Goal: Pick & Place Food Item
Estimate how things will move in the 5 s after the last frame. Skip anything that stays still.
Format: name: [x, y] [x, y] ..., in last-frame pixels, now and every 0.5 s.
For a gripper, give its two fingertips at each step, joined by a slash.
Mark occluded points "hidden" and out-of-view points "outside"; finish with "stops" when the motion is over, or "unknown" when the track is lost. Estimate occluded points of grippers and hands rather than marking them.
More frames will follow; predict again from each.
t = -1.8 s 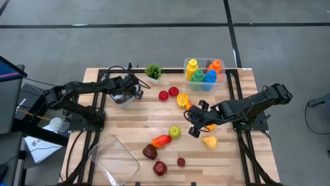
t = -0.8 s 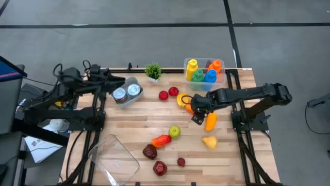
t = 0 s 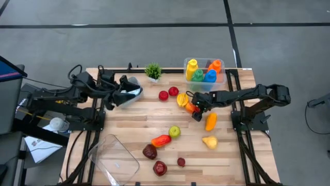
orange-red mango: [192, 108] [190, 107] [186, 99] [178, 97] [176, 97] [176, 96] [176, 96] [155, 109] [128, 131] [106, 151] [106, 154]
robot's left gripper: [140, 87]/[135, 94] [142, 88]/[137, 96] [150, 89]/[148, 97] [169, 88]/[168, 97] [172, 90]/[171, 98] [176, 91]/[174, 99] [176, 92]/[175, 98] [160, 99]/[159, 105] [118, 144]/[119, 148] [105, 147]/[110, 153] [103, 150]/[109, 156]
robot's right gripper: [192, 114]/[198, 105] [193, 116]/[196, 111] [185, 108]/[187, 104] [178, 106]/[179, 100] [175, 106]/[176, 100] [175, 106]/[176, 99] [175, 106]/[176, 99] [186, 107]/[188, 97] [190, 108]/[192, 98] [187, 110]/[190, 100] [188, 110]/[190, 101]

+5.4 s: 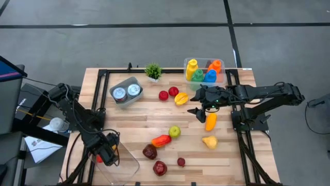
orange-red mango: [106, 154] [114, 157] stops
yellow starfruit: [181, 99] [181, 99] [181, 99] [181, 99] [181, 99] [181, 100] [178, 102] [174, 104] [172, 104] [170, 103] [166, 103]
robot's left gripper: [103, 150]/[109, 158] [107, 153]/[113, 159] [124, 126]/[124, 126] [122, 108]/[122, 108] [121, 107]/[121, 107] [124, 106]/[124, 109] [138, 96]/[140, 104] [162, 88]/[162, 99] [166, 92]/[165, 102] [166, 95]/[166, 101] [165, 97]/[165, 98]
robot's right gripper: [188, 110]/[190, 101] [187, 104]/[189, 94] [201, 86]/[201, 85] [189, 100]/[189, 91] [182, 102]/[180, 94] [180, 102]/[180, 102] [174, 92]/[174, 92] [179, 100]/[178, 100] [177, 99]/[177, 99] [173, 100]/[173, 100] [177, 99]/[175, 94]

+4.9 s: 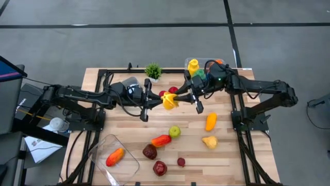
yellow starfruit: [170, 101] [149, 112] [129, 137] [115, 154] [112, 153] [109, 152] [108, 152] stops
robot's left gripper: [166, 97]/[166, 98] [149, 106]/[149, 107] [127, 139]/[127, 139] [107, 151]/[107, 151] [100, 153]/[100, 153] [103, 152]/[103, 152] [102, 151]/[106, 157] [106, 150]/[111, 156] [126, 123]/[129, 129] [160, 124]/[160, 133] [166, 135]/[167, 143]
robot's right gripper: [174, 99]/[173, 96] [199, 94]/[195, 83] [201, 95]/[198, 87] [192, 99]/[190, 92] [191, 100]/[189, 93] [191, 101]/[189, 94] [191, 103]/[189, 95] [203, 99]/[199, 89] [204, 105]/[203, 98] [202, 110]/[201, 104] [208, 113]/[207, 106]

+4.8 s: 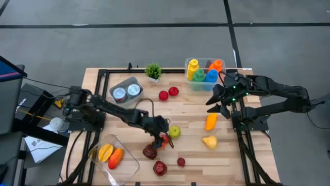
red mango with orange tip: [161, 141] [160, 141] [157, 138] [158, 120] [143, 102] [133, 101] [127, 135] [121, 160] [117, 168] [119, 166] [120, 166]
robot's left gripper: [167, 133]/[167, 141] [165, 136]/[166, 144] [162, 133]/[163, 139] [164, 113]/[166, 119] [148, 92]/[148, 99] [136, 91]/[135, 98] [137, 121]/[135, 128] [126, 159]/[127, 165] [122, 162]/[126, 169] [123, 159]/[127, 165] [122, 156]/[127, 163]
robot's right gripper: [207, 112]/[206, 105] [209, 113]/[207, 106] [218, 102]/[215, 97] [254, 93]/[254, 92] [213, 105]/[213, 105] [204, 116]/[204, 115] stops

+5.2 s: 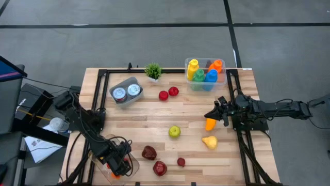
dark maroon apple: [149, 153] [149, 153] [149, 153] [149, 153] [149, 153] [147, 150] [147, 148] [150, 129] [153, 111] [150, 94] [145, 112]
robot's left gripper: [121, 157]/[127, 166] [120, 154]/[125, 164] [144, 129]/[143, 142] [154, 142]/[148, 153] [156, 147]/[151, 157] [152, 147]/[147, 157] [151, 145]/[147, 154] [153, 135]/[150, 144] [158, 112]/[157, 121] [156, 87]/[153, 98] [151, 107]/[145, 115]

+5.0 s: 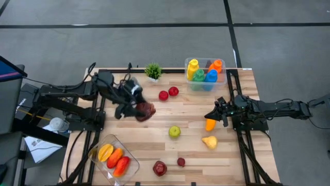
dark maroon apple: [145, 112] [121, 148] [114, 156] [119, 165] [122, 170] [126, 171] [131, 167] stops
robot's left gripper: [151, 107]/[145, 115] [127, 144]/[125, 153] [117, 154]/[119, 162] [122, 162]/[124, 170] [124, 166]/[127, 175] [127, 164]/[131, 173] [128, 162]/[133, 171] [148, 123]/[146, 136] [173, 112]/[171, 125] [180, 127]/[178, 139] [178, 123]/[178, 135]

